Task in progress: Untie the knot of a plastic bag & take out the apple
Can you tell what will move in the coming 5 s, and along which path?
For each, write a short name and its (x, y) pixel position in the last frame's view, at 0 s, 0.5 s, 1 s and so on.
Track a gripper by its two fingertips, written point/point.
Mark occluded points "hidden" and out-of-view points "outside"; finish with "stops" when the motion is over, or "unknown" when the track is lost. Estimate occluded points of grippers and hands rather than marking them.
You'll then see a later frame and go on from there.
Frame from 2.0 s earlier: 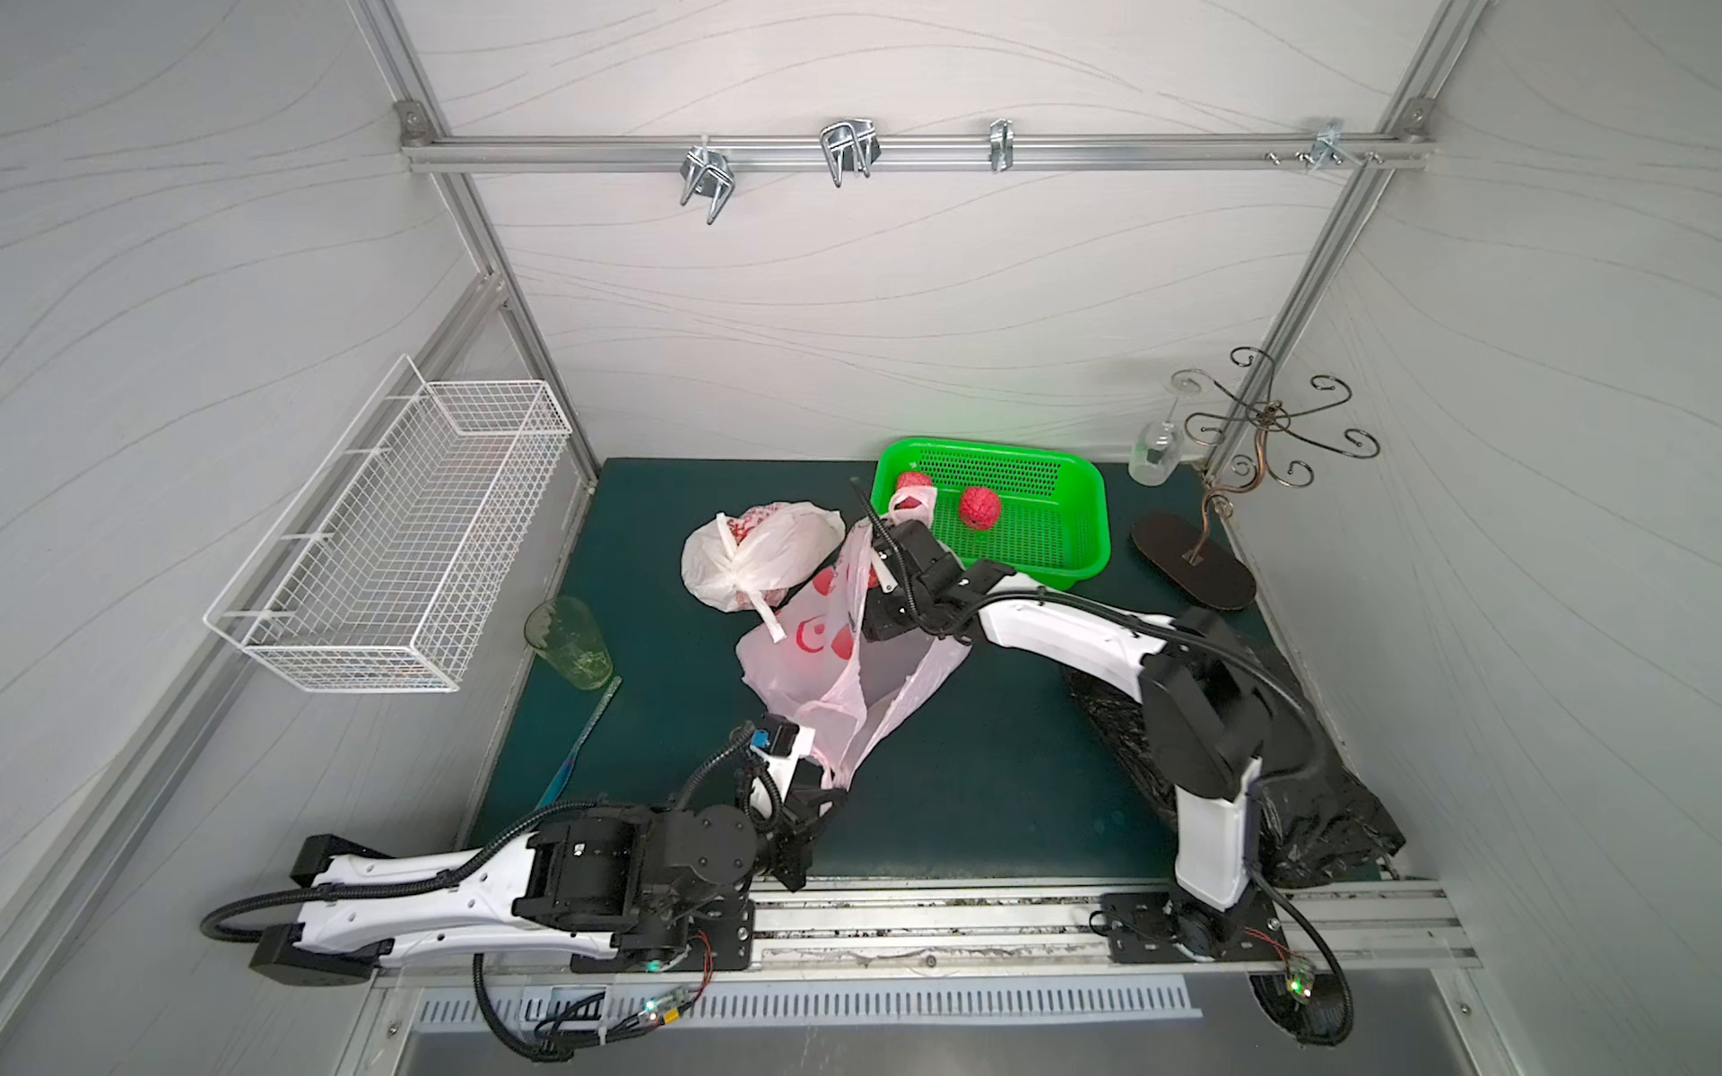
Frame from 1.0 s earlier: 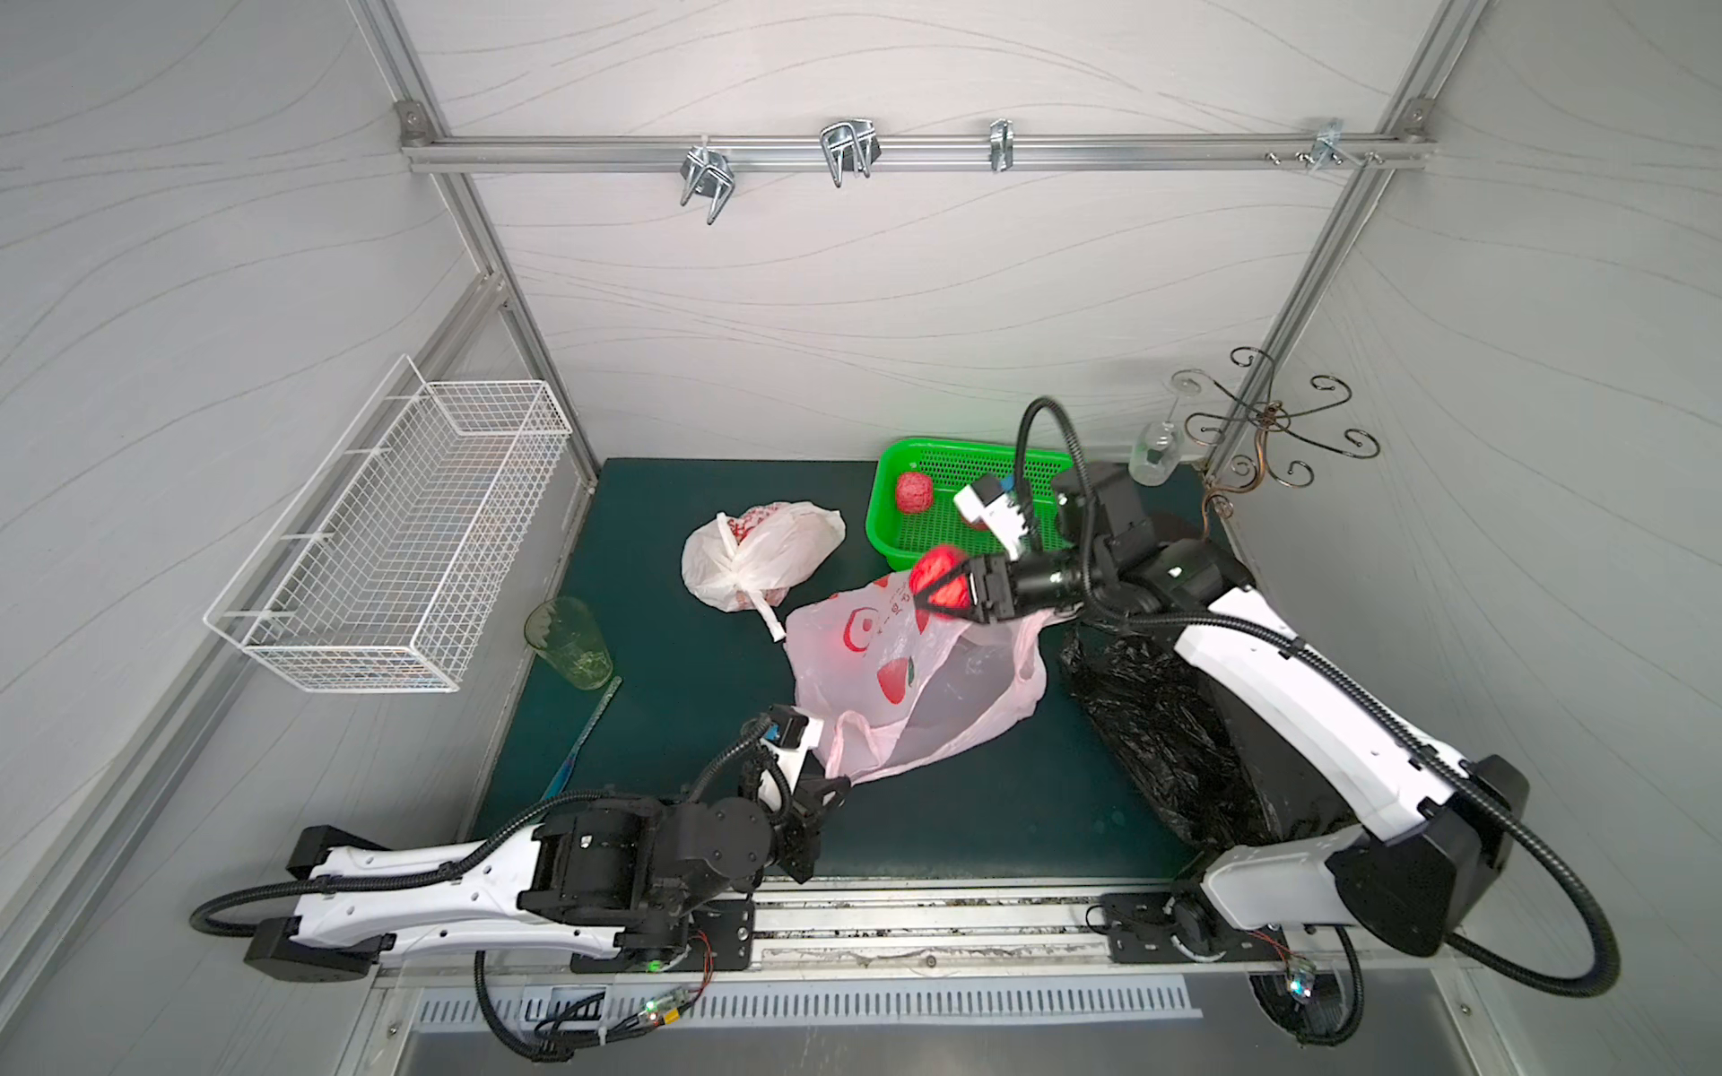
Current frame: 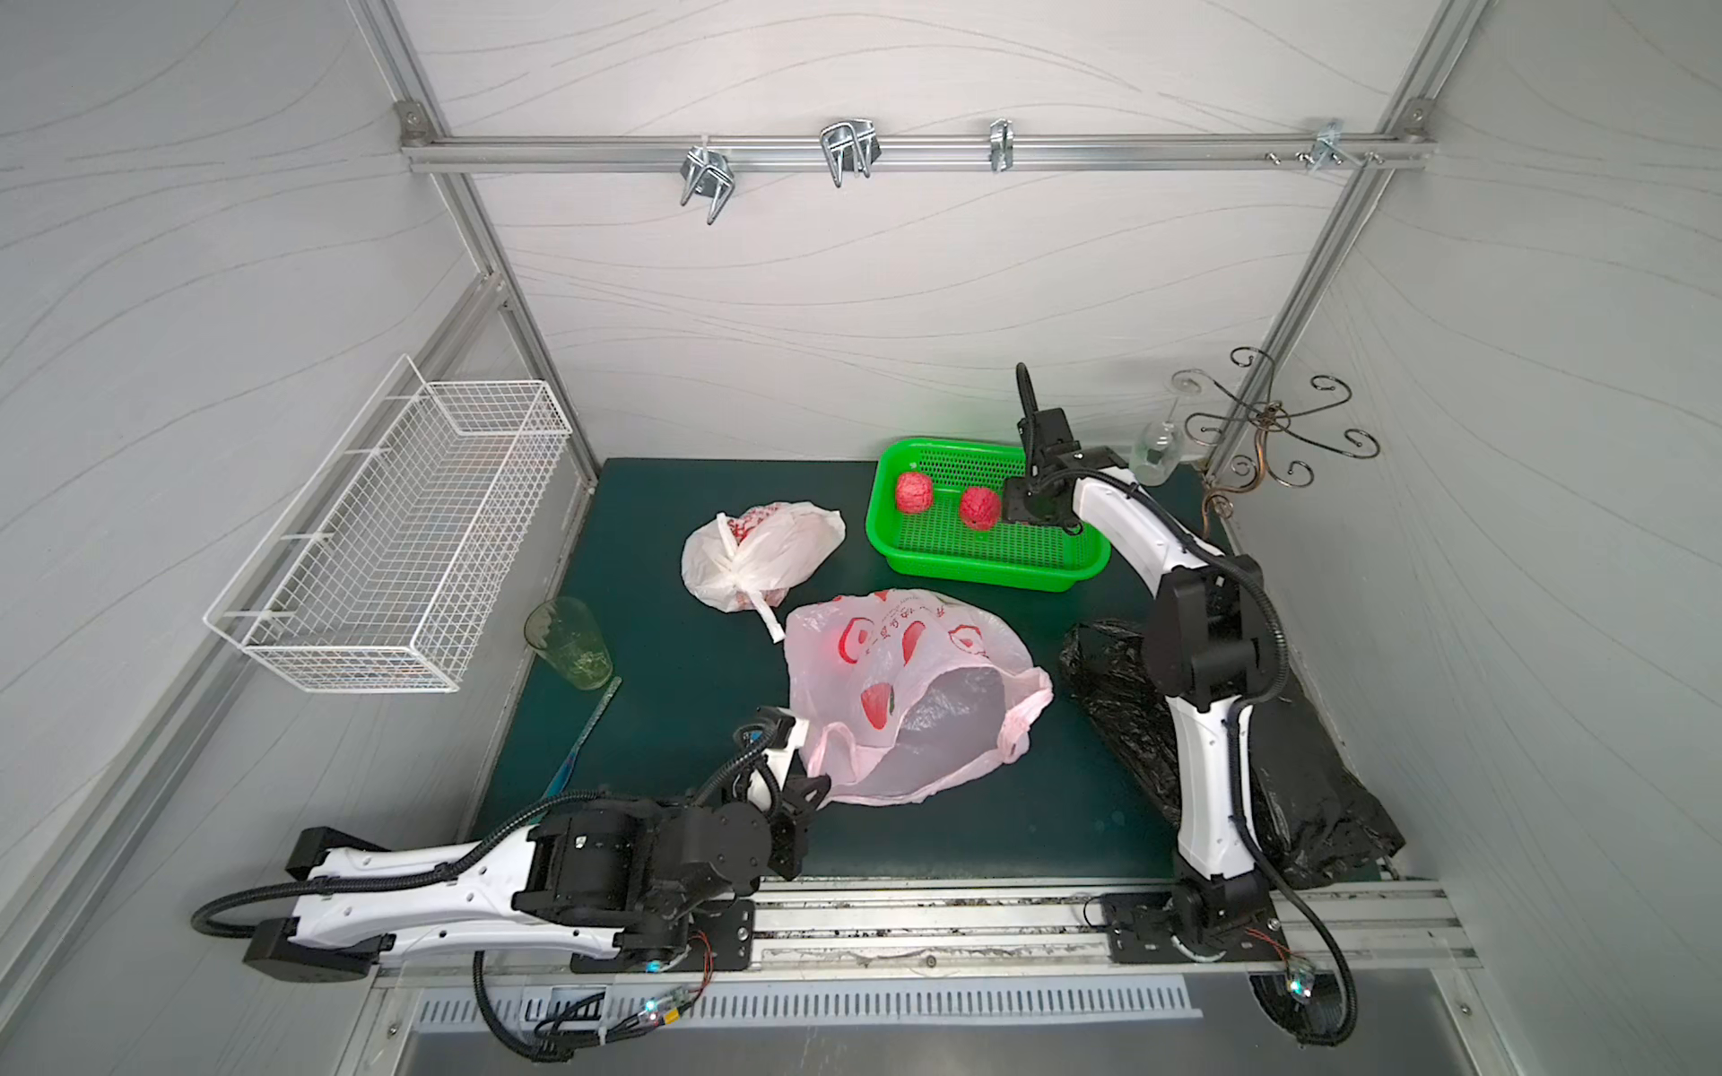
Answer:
pink plastic bag with fruit print: (912, 697) (912, 697) (912, 661) (910, 667) (907, 683) (870, 688) (811, 677) (783, 684) (794, 683) (861, 676) (942, 683)
robot's left gripper: (830, 783)/(830, 783) (832, 782)/(832, 782) (816, 739)/(816, 739) (833, 748)/(833, 748) (827, 754)/(827, 754) (853, 796)/(853, 796) (860, 811)/(860, 811) (857, 812)/(857, 812) (838, 806)/(838, 806) (832, 797)/(832, 797) (842, 799)/(872, 826)
robot's right gripper: (1013, 508)/(1051, 509) (1003, 528)/(1061, 527) (1012, 635)/(1045, 595) (905, 709)/(939, 675) (916, 711)/(955, 677) (822, 713)/(867, 666) (741, 701)/(781, 650) (722, 739)/(756, 689) (764, 710)/(779, 691) (886, 660)/(886, 660) (898, 705)/(942, 671)

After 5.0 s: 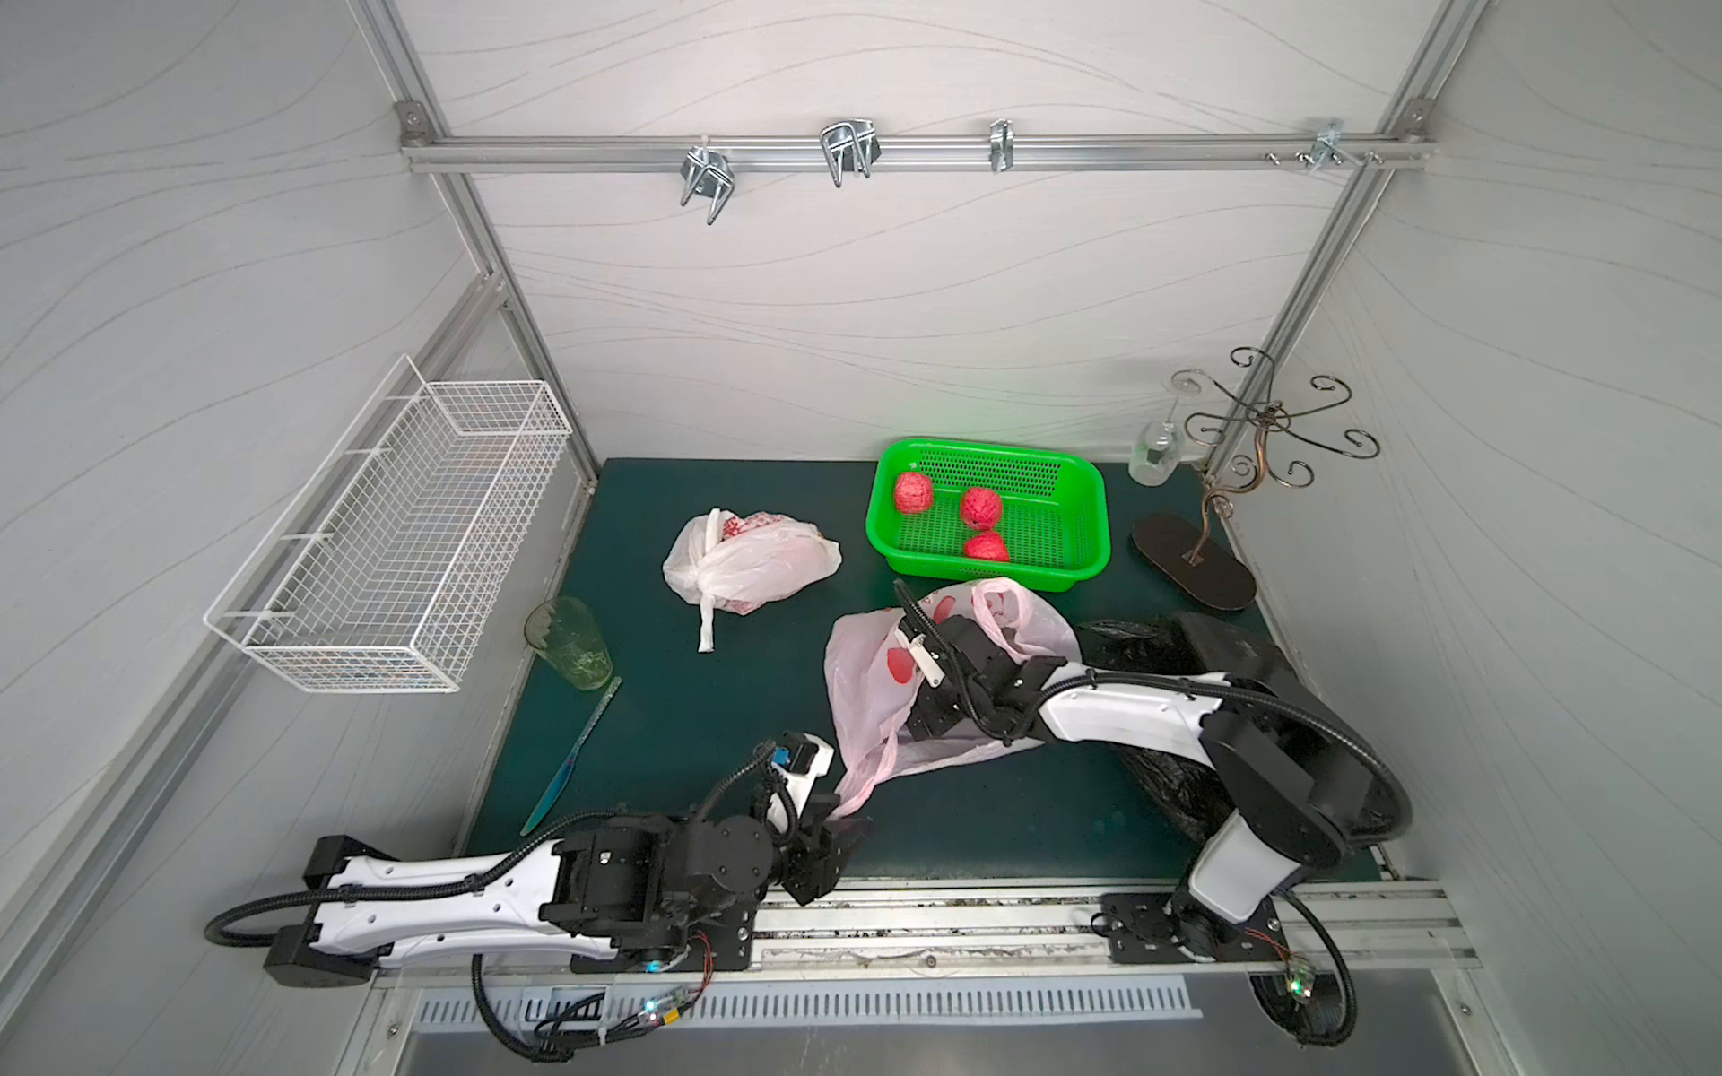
pink plastic bag with fruit print: (942, 683) (958, 670) (993, 707) (993, 710) (987, 711) (985, 718) (972, 730) (949, 720) (912, 702) (869, 681) (872, 681)
robot's left gripper: (842, 799)/(872, 826) (752, 723)/(816, 744) (915, 698)/(963, 763) (936, 743)/(973, 815) (954, 753)/(955, 755) (877, 691)/(877, 691) (841, 731)/(841, 731) (842, 779)/(842, 779) (843, 788)/(843, 788) (842, 789)/(842, 789) (830, 759)/(830, 759)
robot's right gripper: (898, 705)/(942, 671) (911, 710)/(957, 676) (919, 730)/(968, 693) (926, 726)/(977, 691) (935, 733)/(984, 698) (952, 745)/(1007, 710) (928, 756)/(972, 711) (883, 733)/(929, 685) (846, 713)/(891, 668) (827, 675)/(843, 661) (897, 685)/(898, 685)

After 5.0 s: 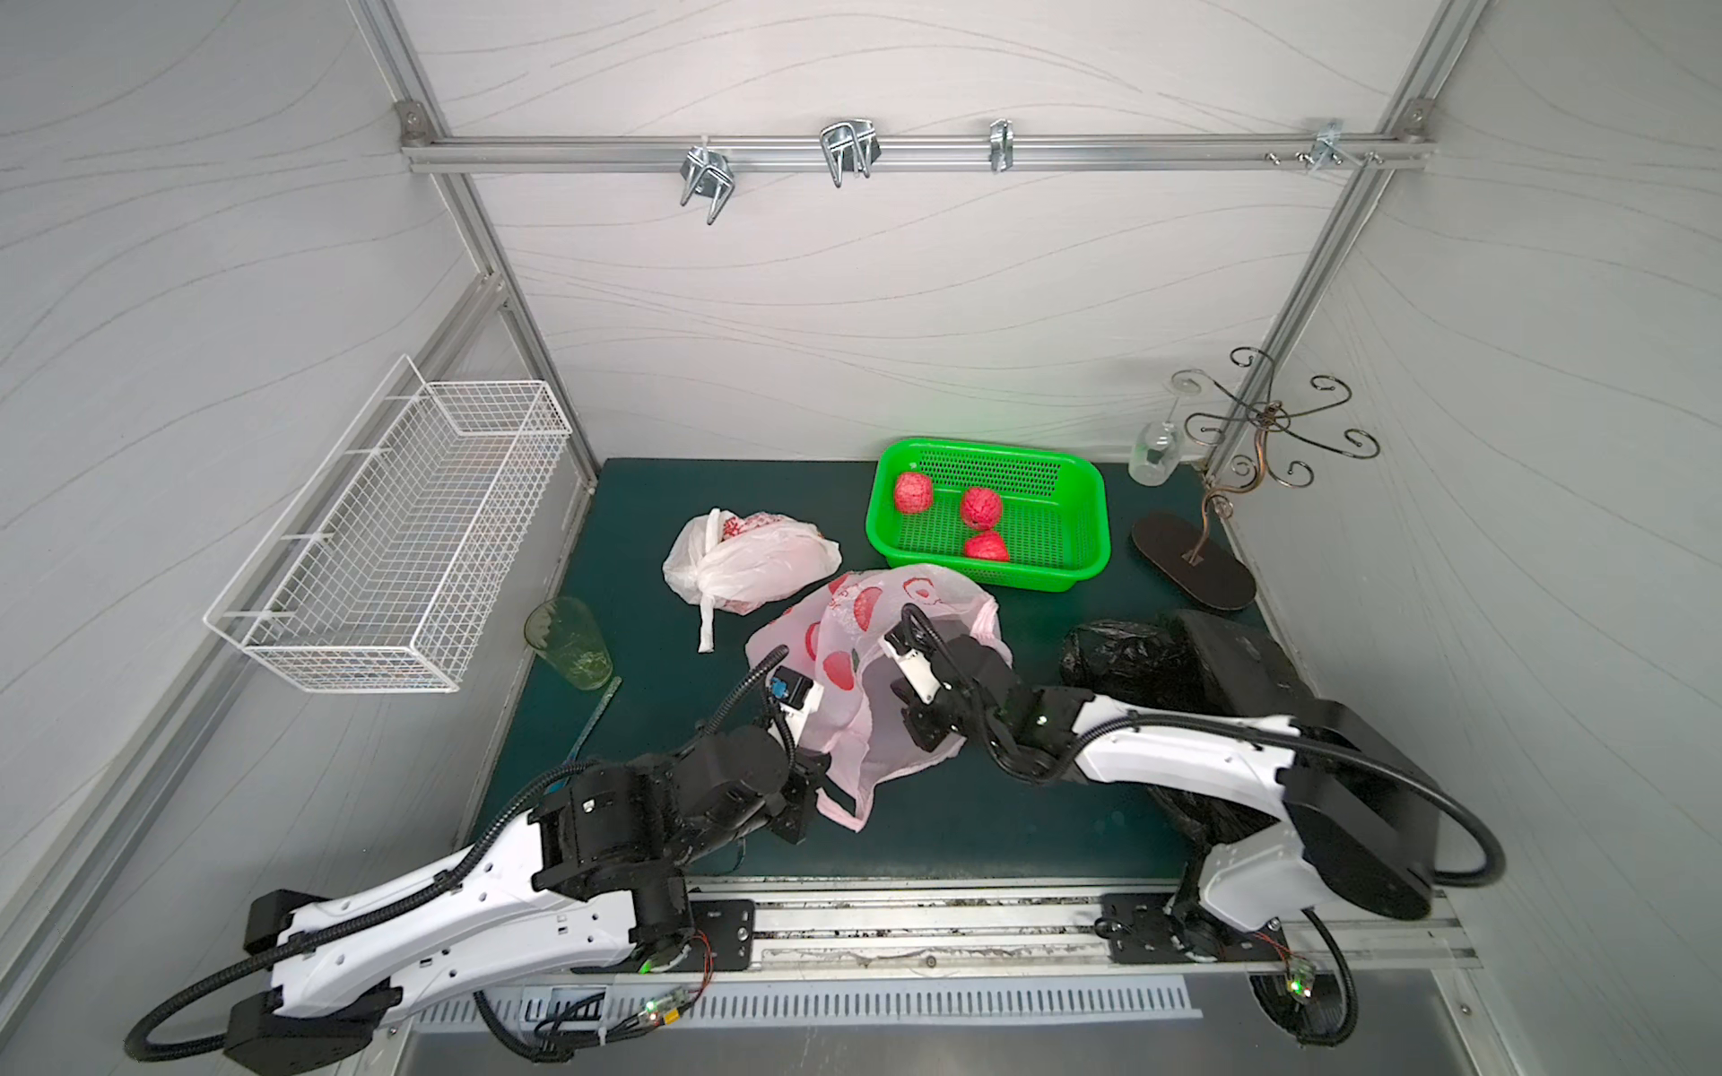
robot's left gripper: (830, 759)/(830, 759) (793, 720)/(850, 750) (791, 645)/(837, 653) (777, 673)/(814, 674) (769, 591)/(808, 588) (809, 613)/(837, 608) (810, 613)/(840, 605) (834, 672)/(864, 666) (808, 678)/(844, 666) (797, 679)/(834, 670) (797, 685)/(832, 673)
robot's right gripper: (897, 685)/(897, 685) (927, 712)/(932, 706) (889, 682)/(896, 677) (862, 699)/(888, 678) (854, 721)/(881, 696) (839, 712)/(882, 672) (822, 700)/(864, 659) (825, 700)/(868, 658) (803, 704)/(844, 661) (802, 729)/(840, 683) (794, 719)/(829, 679)

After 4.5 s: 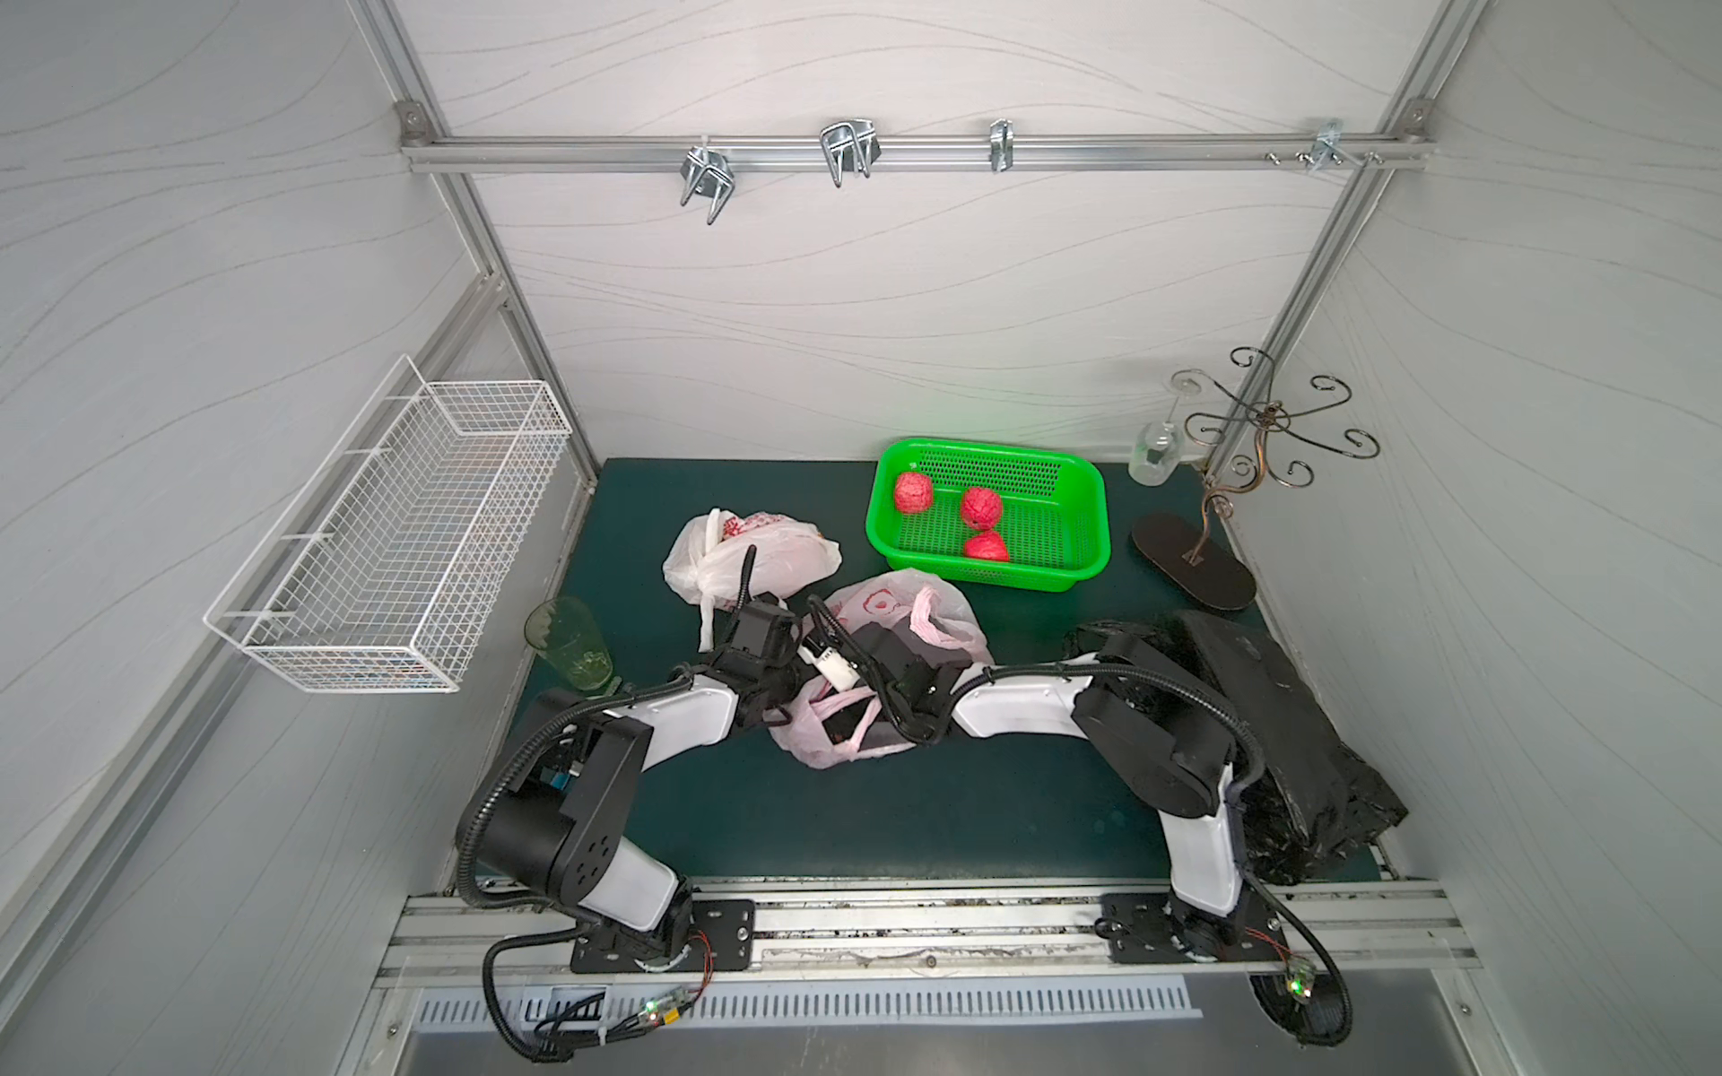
pink plastic bag with fruit print: (880, 670) (886, 681) (892, 691) (899, 702) (904, 739) (907, 761) (913, 760) (917, 759) (904, 759) (910, 743) (930, 717)
red apple: (985, 549) (985, 549) (985, 549) (985, 549) (985, 547) (970, 537) (936, 519) stops
red apple: hidden hidden hidden (950, 751) (983, 619) (1026, 539) (1044, 543) hidden (1055, 557) stops
robot's left gripper: (797, 679)/(834, 670) (797, 685)/(832, 673) (807, 688)/(846, 678) (810, 691)/(846, 682) (808, 720)/(845, 713) (815, 742)/(852, 736) (825, 742)/(852, 738) (875, 718)/(875, 718) (870, 678)/(870, 678) (729, 568)/(765, 551) (721, 561)/(757, 550)
robot's right gripper: (802, 729)/(840, 683) (794, 719)/(829, 679) (874, 740)/(889, 722) (934, 730)/(953, 712) (993, 502)/(1020, 495) (1026, 512)/(1051, 511) (1016, 523)/(1076, 517) (1057, 551)/(1135, 532) (1031, 740)/(1088, 696) (883, 734)/(932, 695) (965, 728)/(1023, 702)

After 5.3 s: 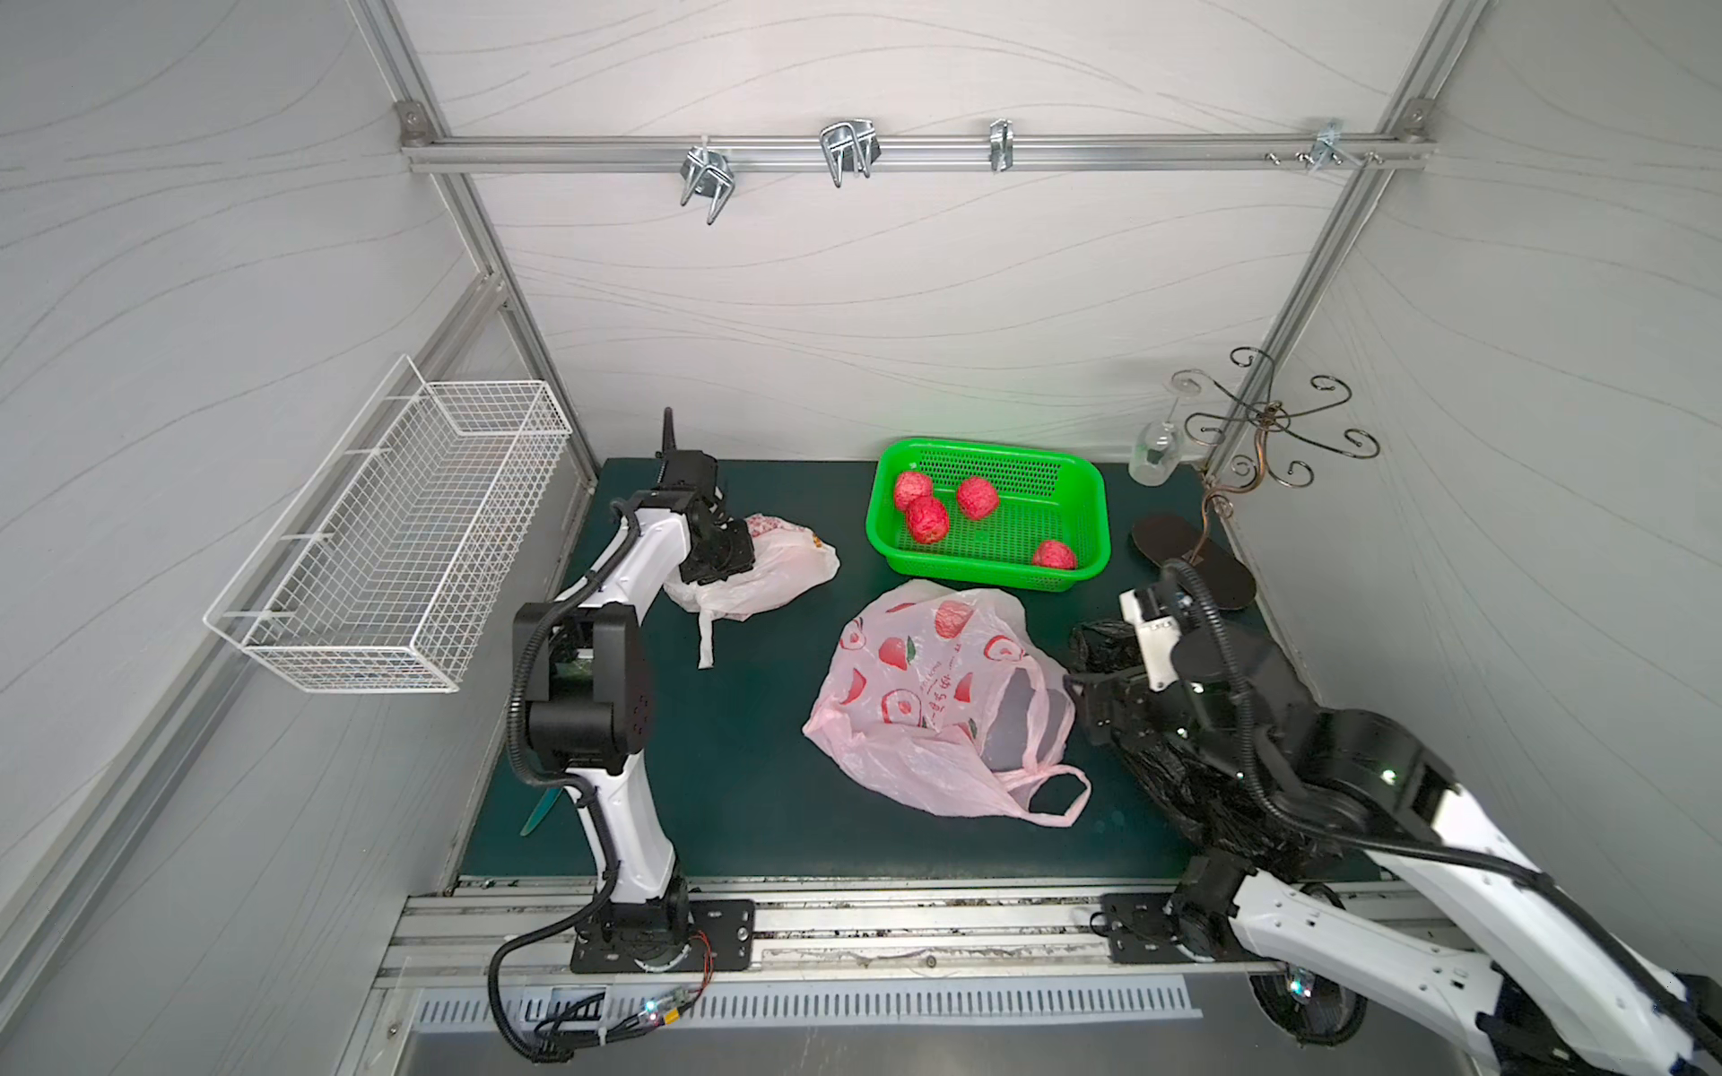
pink plastic bag with fruit print: (942, 702) (942, 702) (942, 702) (950, 710) (959, 720) (963, 724) (963, 724) (963, 723) (962, 722) (961, 721) (971, 751)
white plastic bag with red print: (748, 565) (770, 576) (821, 560) (907, 662) (911, 694) (912, 711) (914, 711) (918, 707) (921, 702) (924, 698) (938, 727)
robot's left gripper: (733, 569)/(754, 563) (782, 568)/(782, 568) (794, 501)/(794, 501) (907, 618)/(907, 618) (880, 671)/(949, 705) (791, 718)/(837, 718) (817, 706)/(853, 692) (822, 706)/(852, 700) (830, 662)/(868, 691) (757, 649)/(796, 660) (823, 664)/(857, 689)
robot's right gripper: (1068, 679)/(1141, 658) (1083, 680)/(1158, 649) (1076, 692)/(1148, 655) (1098, 697)/(1172, 661) (1051, 733)/(1110, 684) (924, 775)/(951, 700) (891, 745)/(905, 696) (918, 699)/(918, 699) (927, 756)/(955, 685) (889, 724)/(902, 684) (942, 709)/(942, 709)

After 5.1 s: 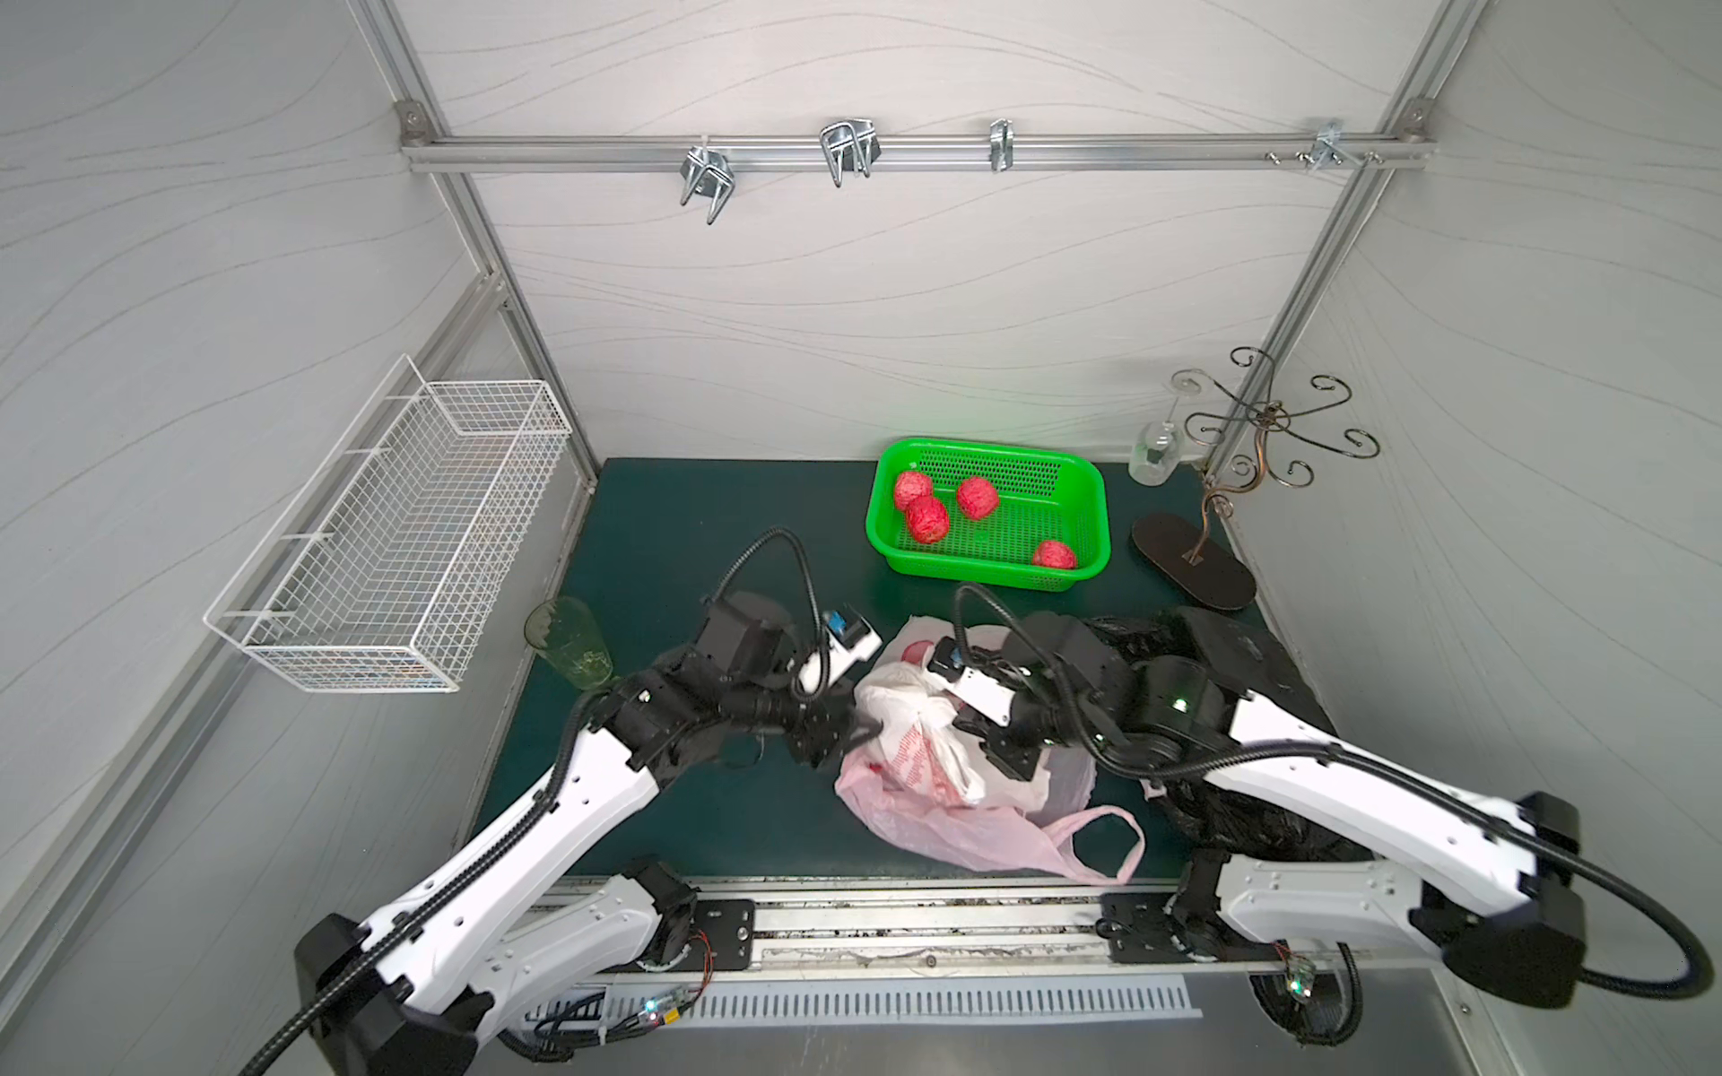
pink plastic bag with fruit print: (974, 761) (987, 802) (982, 810) (982, 810) (982, 810) (982, 810) (998, 769) (998, 756) (998, 756) (998, 760) (1008, 766)
white plastic bag with red print: (942, 737) (944, 772) (944, 780) (944, 777) (944, 764) (947, 729) (955, 656) (926, 699) (915, 699) (921, 707) (945, 734)
robot's left gripper: (852, 684)/(879, 727) (886, 690)/(885, 747) (906, 737)/(896, 779) (906, 719)/(902, 757) (909, 729)/(904, 766) (892, 706)/(892, 706) (838, 637)/(838, 637) (807, 634)/(843, 682) (840, 617)/(866, 635) (841, 656)/(841, 656) (826, 731)/(826, 731)
robot's right gripper: (959, 718)/(959, 717) (957, 763)/(957, 763) (955, 761)/(955, 761) (955, 760)/(955, 760) (960, 740)/(960, 740) (1003, 665)/(1003, 664) (1084, 603)/(1084, 603) (1057, 651)/(1092, 624) (939, 704)/(968, 658) (915, 678)/(936, 642) (1026, 678)/(1036, 666)

